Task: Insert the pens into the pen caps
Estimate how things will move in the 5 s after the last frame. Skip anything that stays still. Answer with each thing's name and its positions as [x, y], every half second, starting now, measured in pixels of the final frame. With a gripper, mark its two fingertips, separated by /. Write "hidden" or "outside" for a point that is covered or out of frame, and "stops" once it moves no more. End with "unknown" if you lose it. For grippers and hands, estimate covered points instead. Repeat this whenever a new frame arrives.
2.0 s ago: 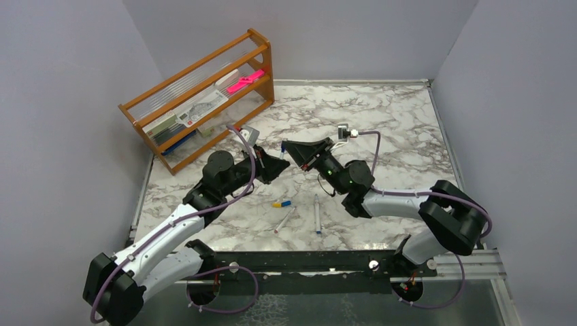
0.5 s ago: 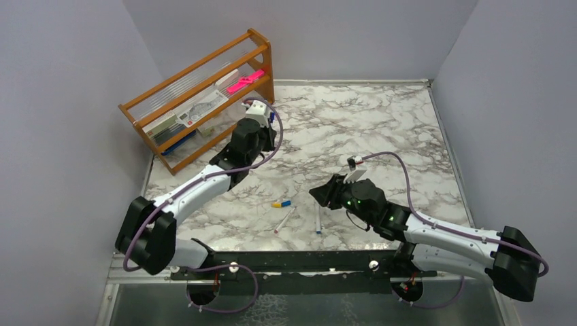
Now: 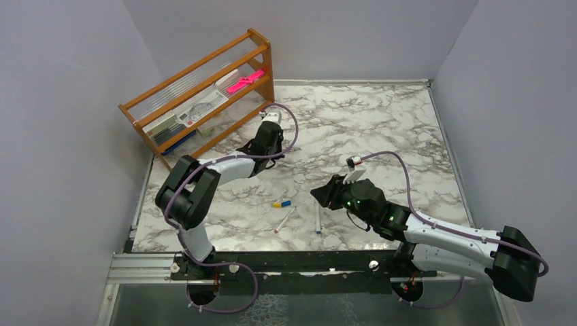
thick white marker with blue end: [317, 217] [317, 217] [317, 217] [324, 217] [311, 190] [304, 165] [306, 150] [305, 151] [306, 160] [304, 171] [304, 171]
robot's left gripper: [279, 147]/[280, 147] [280, 152]/[284, 152] [280, 150]/[285, 150] [276, 134]/[282, 133] [256, 148]/[274, 148] [283, 152]/[290, 158] [306, 164]/[310, 175] [310, 169]/[311, 170] [312, 174]/[313, 176] [316, 163]/[317, 167] [312, 164]/[314, 173]
robot's right gripper: [312, 190]/[319, 189] [313, 191]/[321, 189] [314, 201]/[327, 198] [315, 213]/[325, 210] [310, 204]/[313, 204] [305, 158]/[307, 158] [305, 148]/[307, 148] [301, 149]/[306, 146] [301, 137]/[303, 136] [297, 150]/[299, 148] [300, 148]/[302, 146]

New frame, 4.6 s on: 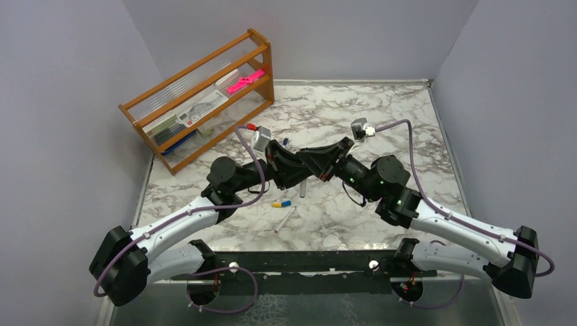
thick white marker with blue end: [304, 174] [305, 170] [304, 169] [282, 156] [260, 145] [260, 149] stops
robot's left gripper: [316, 162]/[318, 168] [312, 166]/[314, 175] [313, 172]/[314, 173] [289, 154]/[291, 155] [265, 149]/[267, 149] [264, 152]/[266, 152] stops
robot's right gripper: [298, 151]/[300, 150] [300, 147]/[302, 145] [299, 146]/[301, 144] [304, 154]/[312, 150] [294, 193]/[296, 192] [287, 206]/[288, 205] [285, 209]/[286, 208] [279, 203]/[281, 202] [273, 193]/[279, 188] [278, 197]/[283, 185] [283, 204]/[287, 192]

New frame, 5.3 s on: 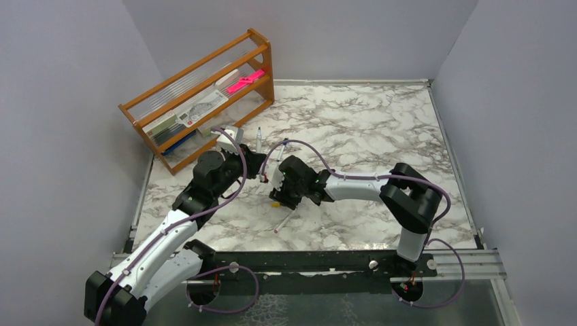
thick white marker with blue end: [259, 150] [259, 150] [262, 150] [280, 162] [286, 161] [290, 160] [291, 160] [293, 161] [296, 161] [293, 157] [289, 154]
robot's left gripper: [263, 153]/[265, 154] [263, 153]/[265, 154] [269, 154]/[270, 154] [287, 164]/[288, 165] [295, 163]/[296, 163] [298, 164]/[299, 164] [298, 164]/[299, 164] [300, 164]/[301, 164] [302, 162]/[303, 163] [299, 160]/[300, 162] [295, 155]/[297, 156]
robot's right gripper: [281, 204]/[285, 191] [281, 200]/[282, 196] [279, 189]/[282, 186] [296, 132]/[298, 132] [293, 124]/[294, 124] [289, 126]/[290, 126] [288, 126]/[289, 126] [291, 135]/[292, 135] [295, 135]/[296, 134] [300, 135]/[301, 134] [298, 140]/[300, 136]

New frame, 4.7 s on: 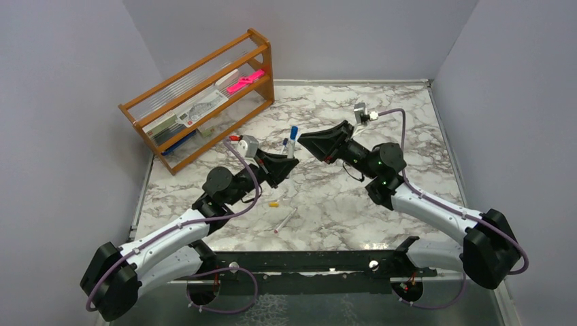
bright blue marker cap: [294, 132] [292, 131] [292, 133] [293, 135] [293, 137] [294, 138] [298, 139] [301, 140] [303, 144] [301, 143] [288, 132]
robot's right gripper: [299, 137]/[301, 134] [300, 140]/[303, 135] [295, 116]/[306, 106] [286, 126]/[296, 119] [284, 130]/[290, 125] [286, 131]/[288, 129] [291, 134]/[293, 132] [292, 137]/[294, 135] [296, 142]/[298, 140] [297, 139]/[300, 137] [311, 150]/[321, 144]

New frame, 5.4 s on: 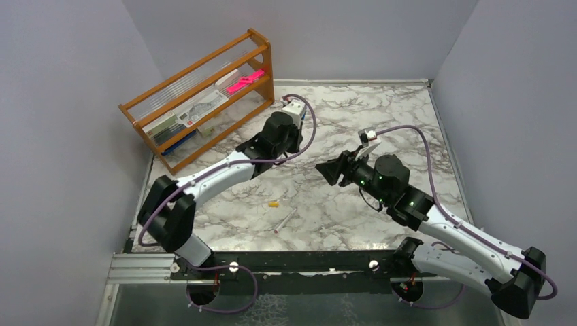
thick white marker with blue end: [300, 129] [299, 135] [298, 142] [297, 149] [301, 151] [296, 149] [291, 149] stops
bright blue marker cap: [304, 114] hidden hidden hidden [306, 137] [301, 135] [297, 135] hidden hidden hidden hidden
robot's left gripper: [299, 136]/[301, 137] [294, 153]/[296, 154] [292, 150]/[296, 151] [296, 150]/[300, 152] [287, 137]/[295, 139] [271, 146]/[271, 146] [274, 153]/[274, 153] [287, 155]/[287, 155] [283, 153]/[283, 153] [278, 156]/[279, 157] [288, 163]/[302, 172]
robot's right gripper: [318, 164]/[328, 160] [317, 169]/[326, 167] [315, 173]/[323, 170] [314, 178]/[322, 175] [320, 176]/[325, 176] [306, 149]/[307, 149] [296, 148]/[298, 148] [293, 145]/[294, 145] [293, 150]/[294, 150] [299, 155]/[300, 155] [316, 153]/[324, 152]

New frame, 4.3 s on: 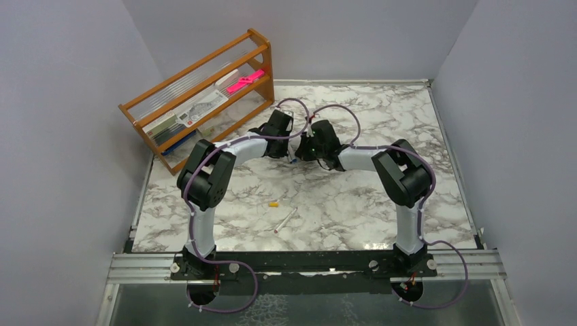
thin white pen with orange tip: [285, 220] [285, 220] [285, 220] hidden hidden hidden hidden [298, 193] stops
robot's left gripper: [282, 153]/[282, 153] [279, 153]/[282, 154] [292, 209]/[304, 220] [280, 215]/[290, 222] [279, 222]/[285, 226] [282, 223]/[284, 224] [292, 197]/[294, 198] [297, 195]/[299, 196] [300, 193]/[302, 194] [303, 191]/[305, 192] [302, 187]/[313, 192]
robot's right gripper: [296, 154]/[297, 153] [308, 149]/[315, 148] [328, 156]/[336, 156] [332, 154]/[341, 154] [333, 155]/[341, 154] [330, 158]/[338, 157] [310, 181]/[318, 179] [304, 173]/[309, 169] [296, 176]/[302, 171] [298, 176]/[299, 175] [298, 177]/[298, 176]

